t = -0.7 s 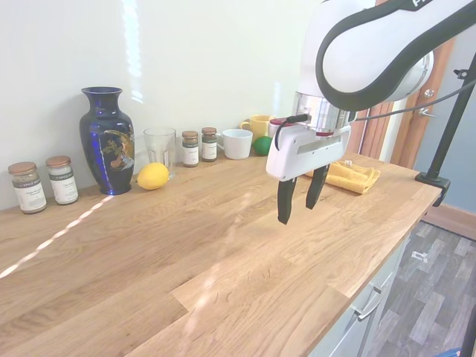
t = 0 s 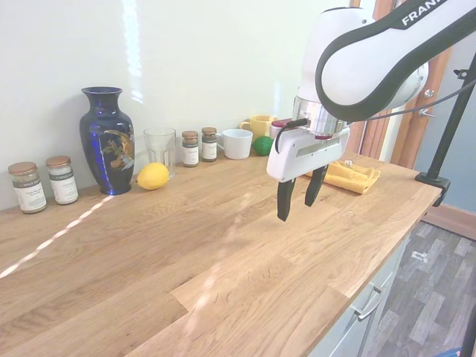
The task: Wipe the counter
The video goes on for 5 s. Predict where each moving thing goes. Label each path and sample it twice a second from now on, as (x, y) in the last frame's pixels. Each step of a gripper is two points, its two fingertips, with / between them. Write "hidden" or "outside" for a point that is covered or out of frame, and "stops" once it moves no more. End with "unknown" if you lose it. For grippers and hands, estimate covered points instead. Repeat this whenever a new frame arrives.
yellow folded cloth: (339, 174) (339, 174) (339, 174) (339, 174) (339, 174) (339, 174) (338, 174) (338, 174) (338, 173) (335, 174) (311, 183)
robot gripper: (283, 219)/(308, 205) (303, 198)/(326, 187) (323, 177)/(344, 169) (334, 167)/(352, 159) (336, 169)/(353, 161) (333, 176)/(350, 167) (334, 177)/(349, 168) (337, 177)/(349, 169) (338, 176)/(348, 170) (336, 177)/(345, 170) (311, 187)/(321, 179)

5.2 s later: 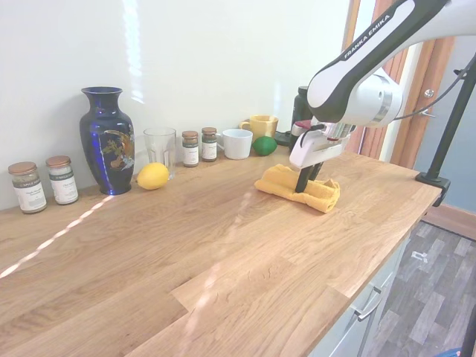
yellow folded cloth: (298, 188) (259, 206) (231, 226) (204, 246) (185, 258) (212, 234) (264, 207) (315, 189) (345, 178) (350, 175) (350, 175)
robot gripper: (299, 192)/(309, 184) (260, 210)/(272, 202) (232, 230)/(245, 219) (204, 250)/(218, 237) (185, 262)/(200, 248) (212, 238)/(226, 226) (264, 212)/(276, 202) (315, 192)/(326, 184) (345, 181)/(354, 174) (350, 177)/(359, 171) (350, 177)/(360, 171)

